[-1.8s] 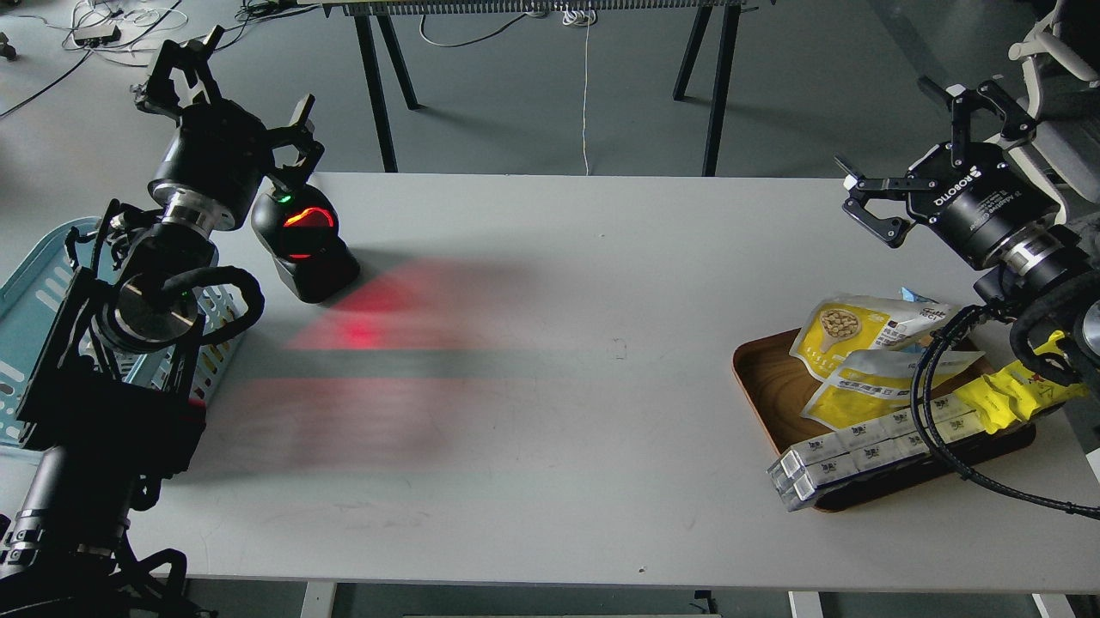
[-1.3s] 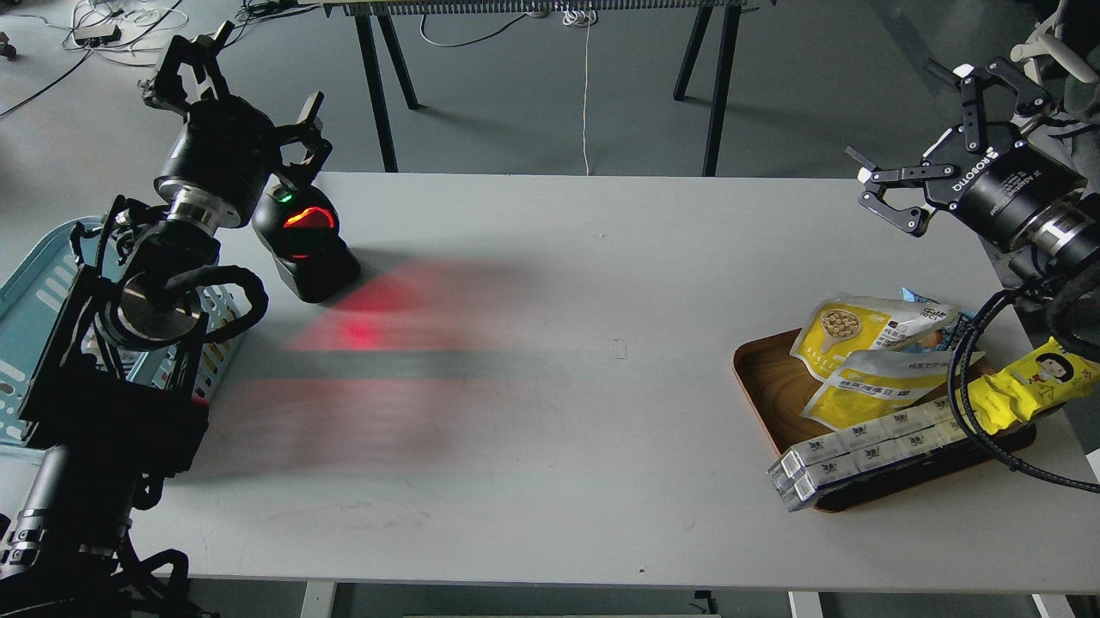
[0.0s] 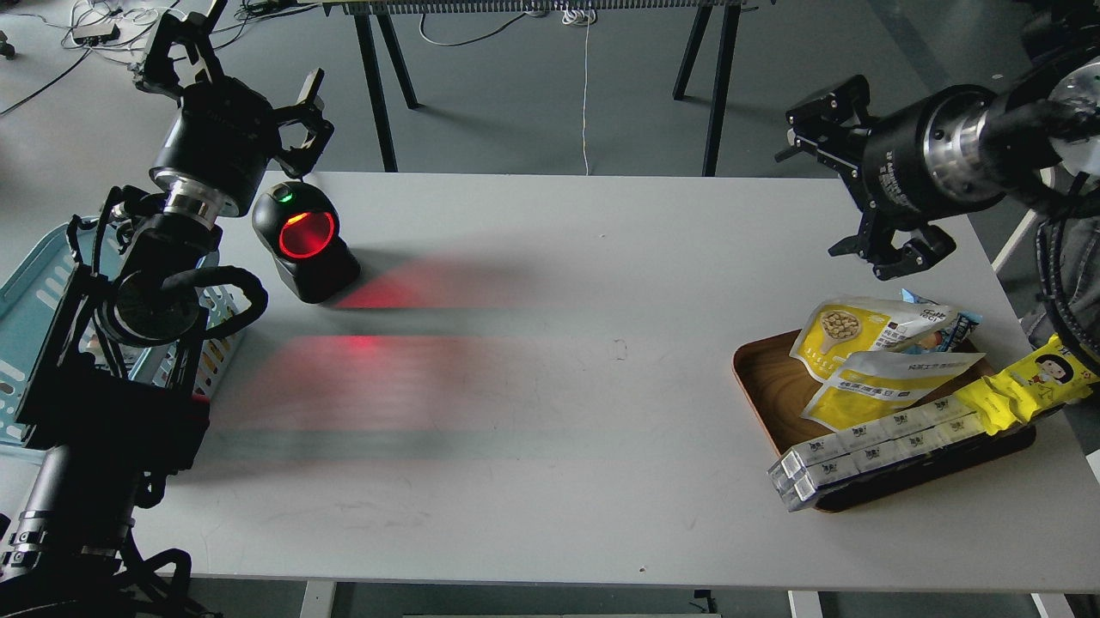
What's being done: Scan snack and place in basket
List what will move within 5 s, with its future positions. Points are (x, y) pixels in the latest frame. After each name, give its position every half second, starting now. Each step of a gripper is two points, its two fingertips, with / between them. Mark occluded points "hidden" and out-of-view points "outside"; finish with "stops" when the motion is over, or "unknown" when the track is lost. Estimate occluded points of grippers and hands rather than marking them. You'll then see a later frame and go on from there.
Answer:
yellow and white snack pouch: (868, 331) (868, 331) (868, 331) (869, 334) (867, 334) (858, 312) (757, 236) (639, 221) (537, 284) (435, 346) (452, 346)
robot's left gripper: (247, 19)/(333, 84) (255, 23)/(339, 88) (258, 26)/(341, 91) (257, 25)/(340, 90) (258, 28)/(341, 93) stops
robot's right gripper: (782, 162)/(829, 248) (835, 216)/(859, 306) (840, 233)/(849, 308) (849, 284)/(853, 327) (870, 308)/(870, 308) (888, 285)/(888, 285) (821, 137)/(821, 137) (592, 216)/(592, 216) (488, 284)/(488, 284) (457, 307)/(457, 307) (467, 288)/(477, 326)

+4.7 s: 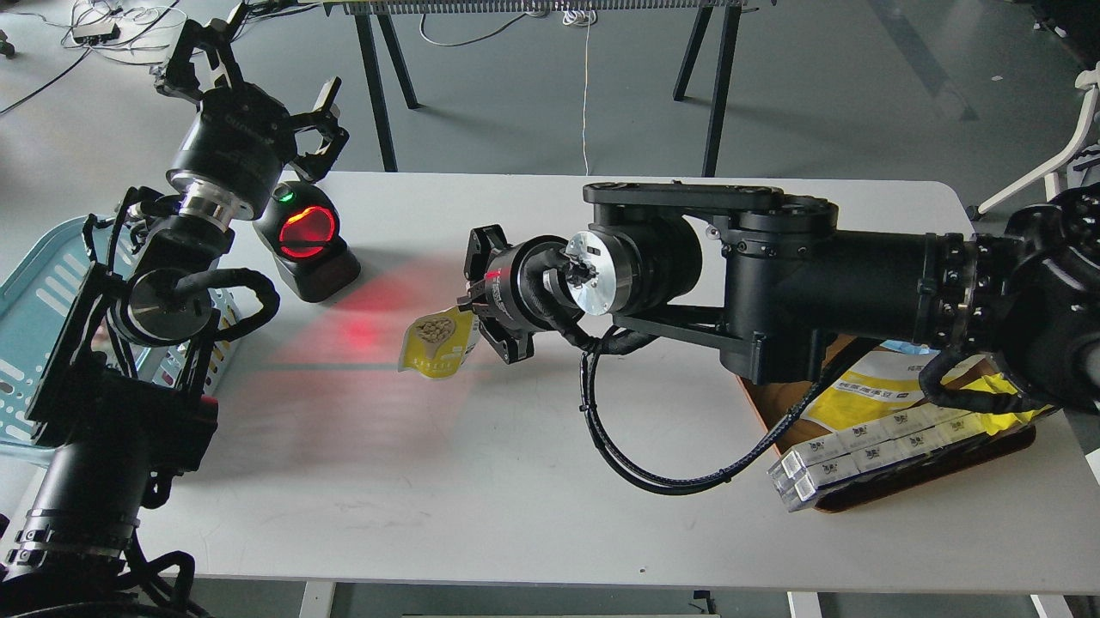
yellow and white snack pouch: (440, 343) (460, 343) (483, 328) stops
robot's left gripper: (267, 26)/(349, 92) (265, 26)/(347, 92) (223, 31)/(303, 100) outside/(181, 68) outside/(92, 50) (203, 91)/(133, 106) (371, 165)/(295, 124) (480, 291)/(423, 232) (495, 304)/(441, 252) (491, 303)/(455, 272) (478, 304)/(473, 299)
robot's right gripper: (466, 304)/(466, 304) (464, 273)/(480, 336) (469, 177)/(486, 261) outside/(680, 48) outside/(872, 62) (1003, 34)/(913, 95) (997, 42)/(908, 101) stops

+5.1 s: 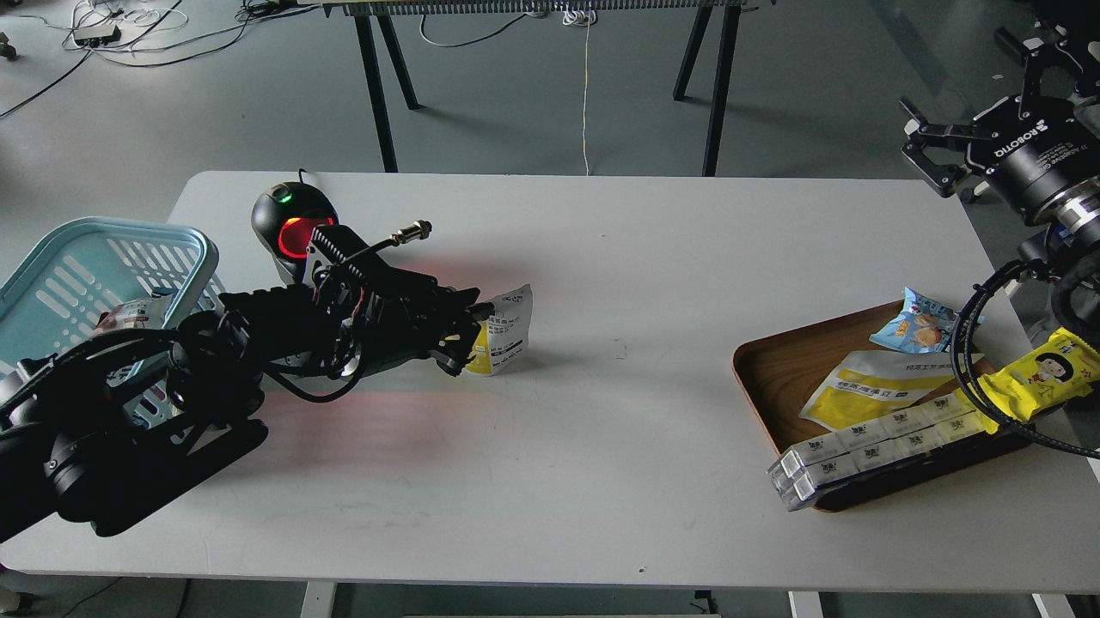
yellow and white snack pouch: (486, 328) (479, 313) (473, 263) (430, 144) (406, 199) (393, 232) (312, 195) (178, 128) (51, 232) (41, 336) (48, 365)
robot's left gripper: (474, 306)/(472, 305) (474, 299)/(474, 299) (451, 234)/(451, 234) (384, 99)/(384, 99) (379, 175)/(379, 175) (370, 212)/(370, 212) (326, 176)/(326, 176) (108, 94)/(108, 94) outside outside (24, 354)/(4, 333)

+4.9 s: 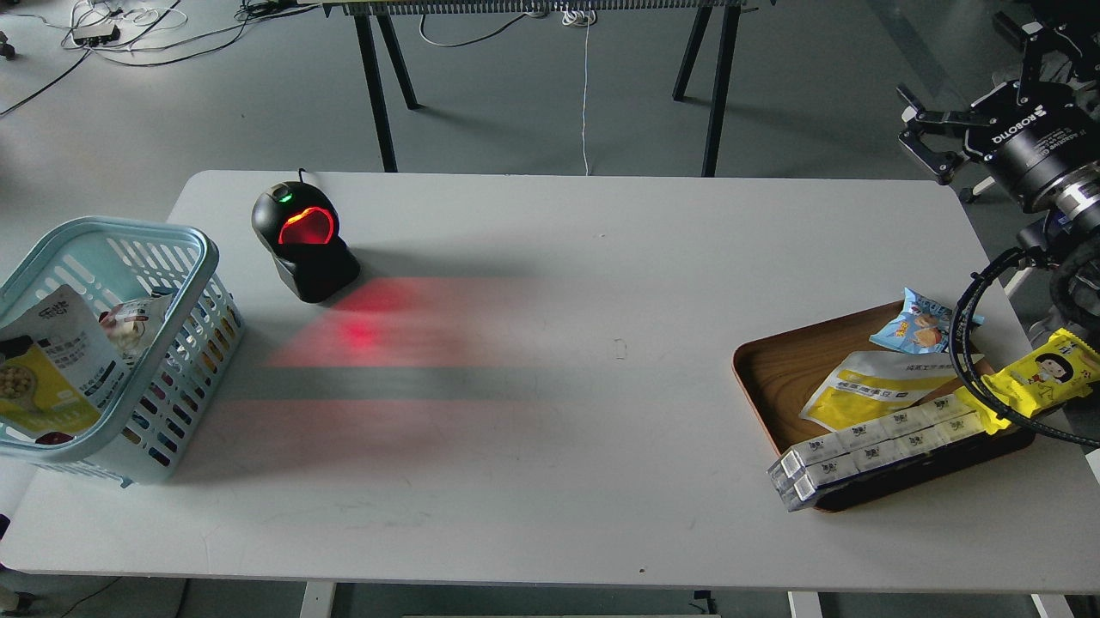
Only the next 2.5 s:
robot's left gripper: (12, 346)/(4, 338) (31, 354)/outside outside outside outside/(254, 40) outside/(257, 42)
robot's right gripper: (991, 22)/(902, 84) (991, 22)/(902, 84) (972, 27)/(886, 92) (969, 15)/(882, 83) (960, 32)/(877, 100) (956, 79)/(877, 143)

